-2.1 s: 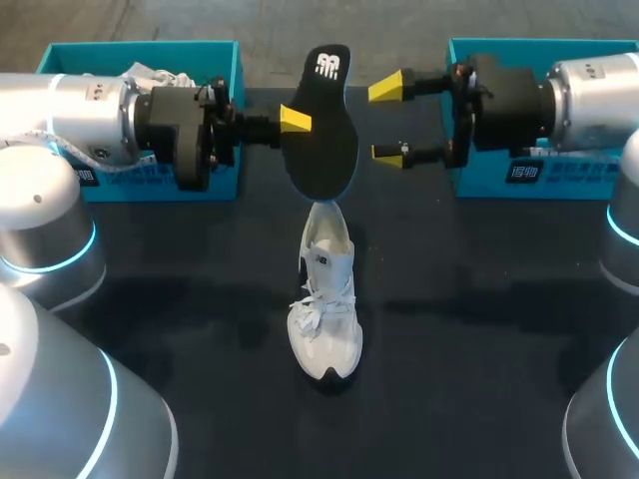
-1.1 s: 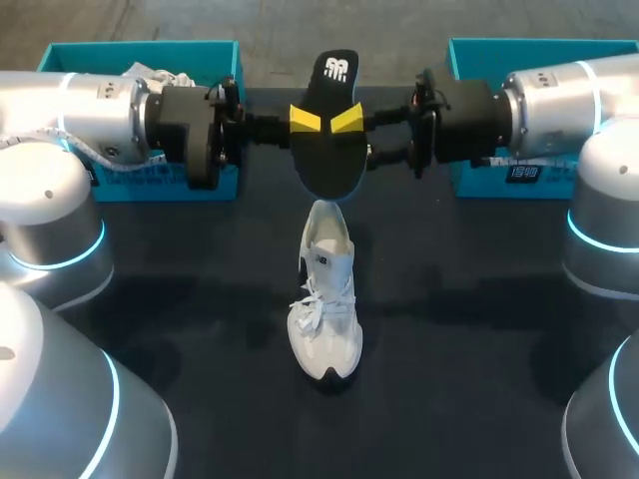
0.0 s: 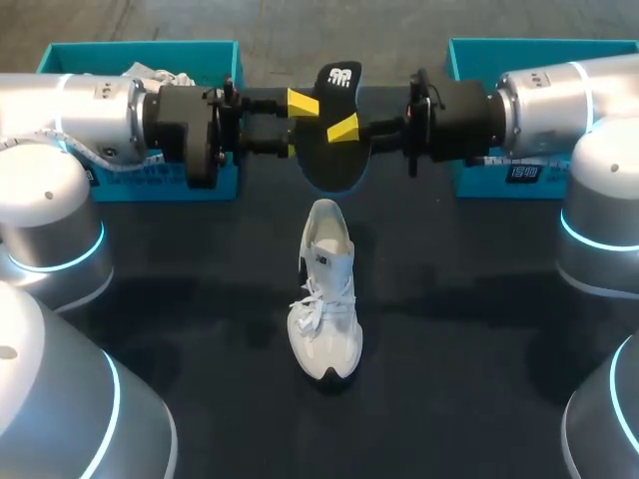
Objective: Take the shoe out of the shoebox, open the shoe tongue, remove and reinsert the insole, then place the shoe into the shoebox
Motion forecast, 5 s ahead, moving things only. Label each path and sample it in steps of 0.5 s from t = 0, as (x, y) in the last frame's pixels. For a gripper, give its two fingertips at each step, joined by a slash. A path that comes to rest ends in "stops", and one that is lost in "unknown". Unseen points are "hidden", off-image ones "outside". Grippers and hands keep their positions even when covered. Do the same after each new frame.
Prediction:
black insole: (333, 131) (346, 128) (360, 125) (368, 119) (368, 112) (360, 105) (351, 101) (343, 94) (330, 105) (323, 118) (323, 127)
robot's left gripper: (318, 110)/(316, 137) (293, 123)/(285, 166) (279, 125)/(269, 168) (277, 140)/(264, 178) (254, 145)/(235, 179) (254, 143)/(234, 178) (252, 141)/(232, 176) (245, 137)/(224, 169) (249, 149)/(228, 179) (257, 154)/(234, 182) (260, 156)/(236, 183)
robot's right gripper: (328, 138)/(328, 141) (343, 136)/(344, 139) (354, 134)/(354, 136) (364, 131)/(365, 134) (364, 127)/(364, 129) (354, 123)/(354, 125) (354, 122)/(354, 123) (339, 123)/(340, 123) (324, 137)/(325, 137) (321, 153)/(322, 153) (321, 160)/(321, 160)

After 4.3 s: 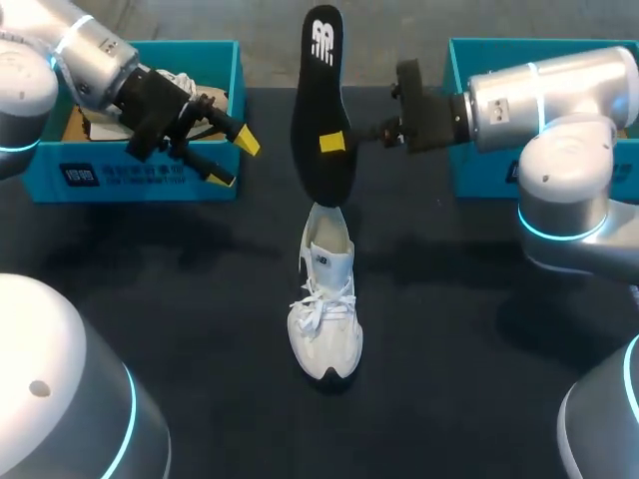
black insole: (323, 111) (323, 127) (323, 127) (325, 128) (328, 129) (333, 133) (333, 145) (332, 155) (332, 159) (329, 160) (323, 163)
robot's left gripper: (254, 151)/(232, 180) (260, 156)/(236, 183) (260, 156)/(236, 183) (260, 156)/(236, 183) (261, 155)/(236, 182) (278, 165)/(253, 192) stops
robot's right gripper: (321, 144)/(322, 144) (321, 160)/(322, 160) (320, 160)/(321, 160) (321, 160)/(321, 160) (325, 165)/(325, 165) (332, 166)/(333, 166) (330, 180)/(330, 180) (329, 187)/(329, 187) (329, 191)/(329, 191) (327, 191)/(327, 191) (321, 193)/(321, 193)

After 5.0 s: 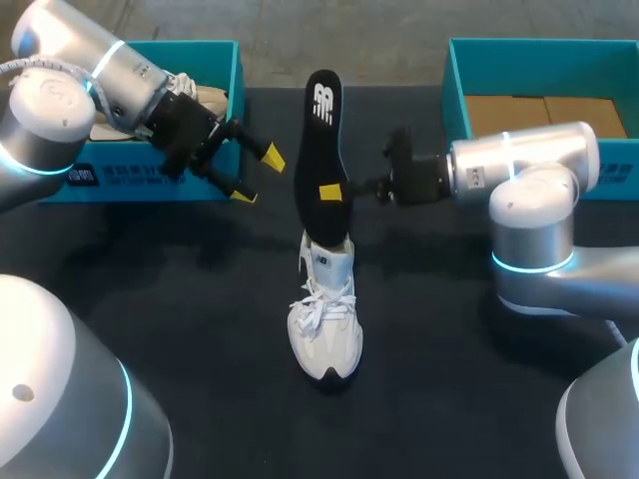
black insole: (323, 163) (323, 172) (326, 186) (326, 196) (325, 204) (327, 204) (326, 201) (323, 208) (324, 221) (324, 225) (323, 229)
robot's right gripper: (321, 193)/(321, 193) (320, 202)/(320, 201) (322, 215)/(322, 214) (324, 226)/(325, 226) (322, 233)/(323, 233) (322, 231)/(325, 227) (324, 217)/(325, 214) (323, 222)/(323, 222) (324, 240)/(324, 240) (320, 234)/(322, 231) (319, 221)/(319, 220)

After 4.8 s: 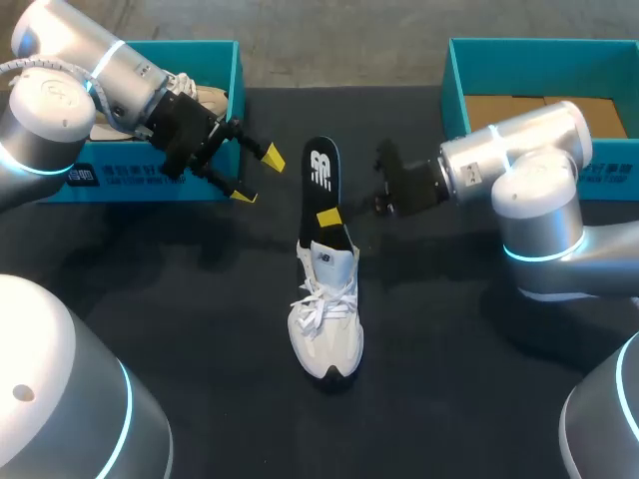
black insole: (323, 225) (323, 236) (323, 248) (323, 257) (322, 264) (322, 271) (323, 272) (325, 271) (325, 274) (322, 281) (322, 284)
robot's right gripper: (319, 220)/(320, 219) (319, 228)/(320, 227) (319, 249)/(319, 249) (313, 235)/(315, 232) (313, 228)/(314, 228) (312, 250)/(312, 250) (310, 239)/(313, 236) (317, 232)/(320, 229) (316, 229)/(316, 229) (311, 238)/(311, 237) (309, 249)/(311, 247)

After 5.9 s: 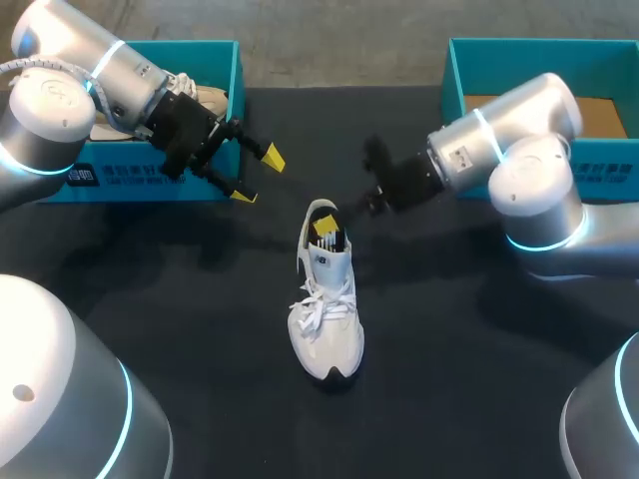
robot's left gripper: (280, 168)/(255, 196) (280, 168)/(255, 196) (280, 168)/(255, 196) (280, 168)/(255, 196) (280, 168)/(255, 196) (280, 168)/(255, 196) (280, 168)/(255, 196) (280, 168)/(255, 196) (280, 168)/(255, 196) (280, 168)/(255, 196) (269, 159)/(244, 187)
robot's right gripper: (317, 230)/(321, 226) (325, 234)/(326, 234) (315, 234)/(315, 234) (313, 244)/(314, 244) (305, 239)/(312, 233) (308, 223)/(317, 214) (302, 213)/(310, 204) (311, 198)/(318, 195) (336, 200)/(337, 200) (339, 195)/(339, 195) (342, 202)/(342, 202)

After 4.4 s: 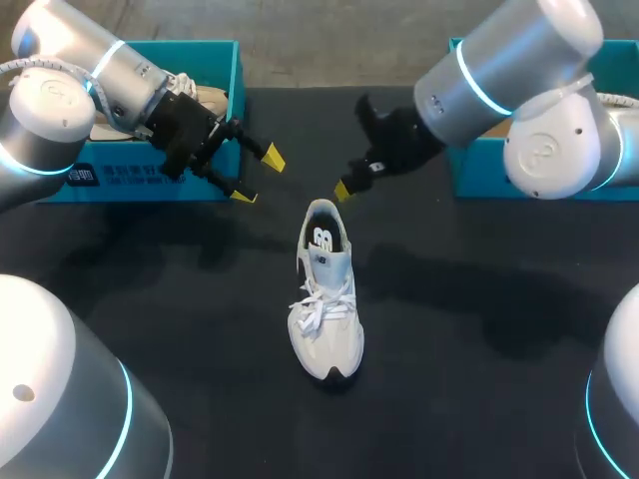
robot's left gripper: (280, 168)/(255, 196) (275, 163)/(250, 191) (242, 138)/(216, 167) (217, 119)/(191, 148) (208, 115)/(183, 144) stops
robot's right gripper: (339, 195)/(339, 195) (344, 200)/(344, 200) (331, 212)/(331, 212) (319, 236)/(319, 236) (318, 249)/(318, 249) (319, 260)/(319, 260) (321, 254)/(321, 254) (328, 249)/(328, 249) (327, 254)/(327, 254) (325, 235)/(325, 235) (322, 245)/(322, 245)

